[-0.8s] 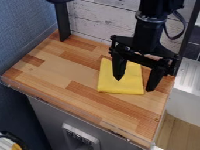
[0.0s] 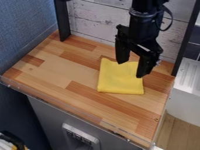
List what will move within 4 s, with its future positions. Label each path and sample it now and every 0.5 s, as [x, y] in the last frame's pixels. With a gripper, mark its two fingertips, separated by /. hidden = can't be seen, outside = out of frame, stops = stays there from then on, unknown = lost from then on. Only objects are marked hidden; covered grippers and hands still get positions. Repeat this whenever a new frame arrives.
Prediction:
folded yellow cloth: [121, 77] [121, 77] [121, 77] [121, 77] [121, 77] [121, 77] [121, 78] [123, 80] [124, 81]
black robot gripper: [122, 63]/[140, 77] [125, 61]/[137, 73] [127, 59]/[133, 69] [129, 60]/[130, 67] [126, 71]/[126, 74] [128, 79]/[129, 82] [130, 84]/[132, 87] [133, 88]/[137, 90] [127, 79]/[137, 83]

